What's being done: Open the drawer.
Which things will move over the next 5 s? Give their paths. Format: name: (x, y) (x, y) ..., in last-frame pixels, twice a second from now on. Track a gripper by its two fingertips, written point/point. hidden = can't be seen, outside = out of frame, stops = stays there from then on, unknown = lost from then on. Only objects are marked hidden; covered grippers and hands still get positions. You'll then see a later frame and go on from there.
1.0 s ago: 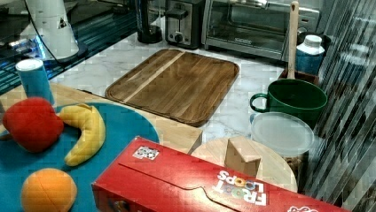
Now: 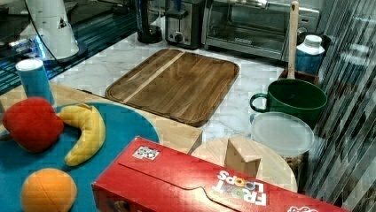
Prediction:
wooden drawer with black handle: (106, 135) (106, 135) (106, 135) (106, 135) (106, 135) (106, 135) (106, 135) (106, 135) (107, 134) (108, 132) (121, 119)
robot gripper: (160, 13)/(178, 11) (152, 36)/(173, 30) (142, 53)/(164, 43) (131, 68)/(155, 56) (141, 79)/(161, 66) (138, 89)/(158, 79) (124, 101)/(148, 93) (111, 112)/(138, 107) (110, 110)/(141, 109) (111, 105)/(147, 109) (128, 92)/(159, 94)

